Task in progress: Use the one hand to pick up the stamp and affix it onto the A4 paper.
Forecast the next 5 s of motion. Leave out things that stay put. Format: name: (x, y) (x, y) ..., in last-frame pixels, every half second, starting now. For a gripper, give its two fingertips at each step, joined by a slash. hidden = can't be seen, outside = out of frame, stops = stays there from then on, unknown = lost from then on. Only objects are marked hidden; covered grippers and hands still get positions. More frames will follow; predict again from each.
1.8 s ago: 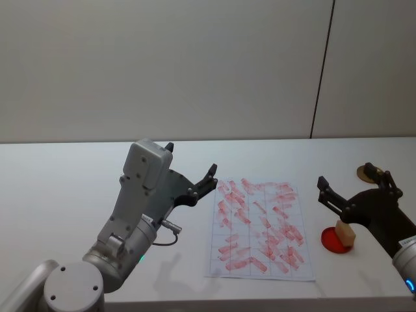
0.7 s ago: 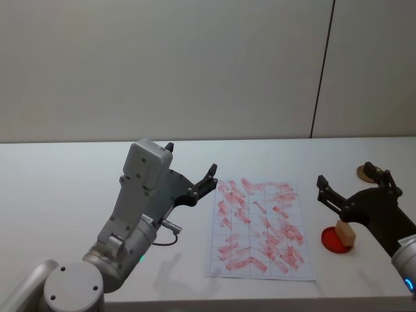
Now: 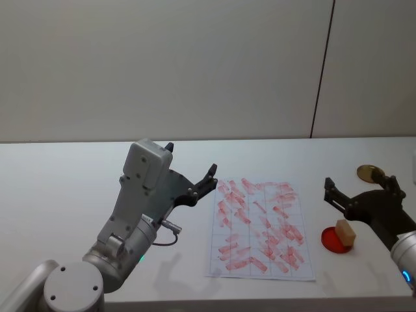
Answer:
wooden block stamp: (345, 233) (345, 233) (345, 233) (345, 233) (345, 233) (345, 233) (346, 233) (334, 224) (313, 209) (293, 195) (277, 203)
robot's right gripper: (326, 184)/(368, 174) (332, 191)/(371, 184) (335, 202)/(372, 197) (338, 215)/(375, 211) (331, 223)/(366, 218) (333, 231)/(353, 227) (338, 233)/(346, 232) (337, 232)/(345, 230) (326, 206)/(334, 204) (290, 194)/(298, 191) (261, 207)/(269, 203)

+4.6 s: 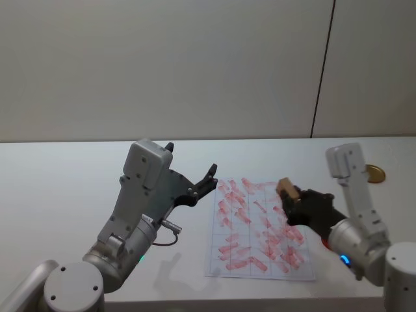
wooden block stamp: (289, 192) (275, 206) (261, 220) (250, 232) (250, 236) (250, 238) (250, 234) (248, 205) (262, 174) (301, 167) (330, 181)
robot's right gripper: (282, 195)/(290, 192) (258, 211)/(266, 207) (248, 226)/(256, 222) (244, 236)/(251, 232) (244, 241)/(251, 238) (244, 243)/(251, 240) (244, 240)/(251, 237) (239, 206)/(246, 202) (250, 174)/(259, 171) (296, 168)/(304, 165) (330, 183)/(339, 181)

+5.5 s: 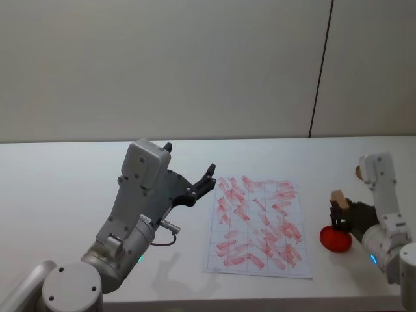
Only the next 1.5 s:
wooden block stamp: (340, 203) (339, 220) (339, 228) (340, 228)
robot's right gripper: (334, 206)/(342, 204) (333, 221)/(341, 219) (326, 229)/(341, 225) (316, 220)/(348, 211)

